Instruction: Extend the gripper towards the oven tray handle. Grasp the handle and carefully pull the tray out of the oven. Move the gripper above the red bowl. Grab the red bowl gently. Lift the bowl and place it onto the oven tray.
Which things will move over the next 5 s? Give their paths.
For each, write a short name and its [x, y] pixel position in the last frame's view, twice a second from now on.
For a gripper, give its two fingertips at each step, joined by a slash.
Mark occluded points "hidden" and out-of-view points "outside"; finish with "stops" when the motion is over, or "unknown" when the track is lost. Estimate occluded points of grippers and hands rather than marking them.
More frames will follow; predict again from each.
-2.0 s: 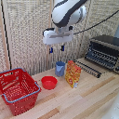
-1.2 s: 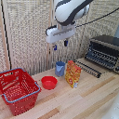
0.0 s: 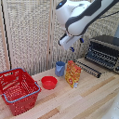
dark oven tray: [108, 52] [108, 52] [108, 52] [108, 52] [108, 52] [108, 52] [108, 52] [108, 52] [108, 52] [107, 52] [103, 54]
gripper: [82, 42]/[74, 50] [90, 42]/[82, 50] [90, 47]/[84, 55] [95, 48]/[88, 56] [102, 49]/[96, 56] [107, 51]/[100, 58] [109, 53]/[102, 59] [108, 55]/[103, 59] [107, 55]/[106, 56] [105, 56]/[104, 57] [97, 58]/[97, 59]

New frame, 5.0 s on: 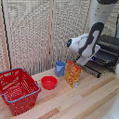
yellow and orange food box: [73, 74] [73, 74] [73, 74] [73, 74] [73, 74] [73, 74] [73, 74] [73, 74] [73, 74] [73, 74] [77, 74]
gripper: [97, 58]/[97, 59] [94, 59]/[92, 61] [94, 50]/[89, 56] [92, 44]/[85, 52] [86, 45]/[77, 51] [77, 47]/[68, 52] [67, 50]/[57, 54] [59, 57]/[48, 60] [57, 67]/[46, 69] [62, 73]/[51, 76] [67, 77]/[57, 79]

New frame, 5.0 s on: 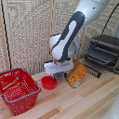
red bowl: [49, 83] [51, 83] [53, 83] [54, 83] [53, 75] [59, 63] [64, 51] [73, 44] [81, 43] [88, 44] [91, 45]
yellow and orange food box: [77, 74] [84, 79] stops
gripper: [67, 77]/[57, 79] [68, 82]/[58, 85] [67, 83]/[59, 85] [62, 83]/[61, 83] [62, 74]/[61, 74] [63, 62]/[63, 62] [71, 49]/[71, 49] [82, 44]/[81, 44] [89, 44]/[89, 44] [95, 45]/[95, 45] [100, 47]/[100, 47]

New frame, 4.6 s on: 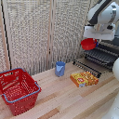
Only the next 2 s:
red bowl: [89, 44] [92, 46] [94, 48] [96, 49] [96, 52]
gripper: [97, 45]/[97, 45] [101, 48]/[101, 48] [103, 49]/[102, 49] [105, 50]/[104, 50] [105, 52]/[102, 51]

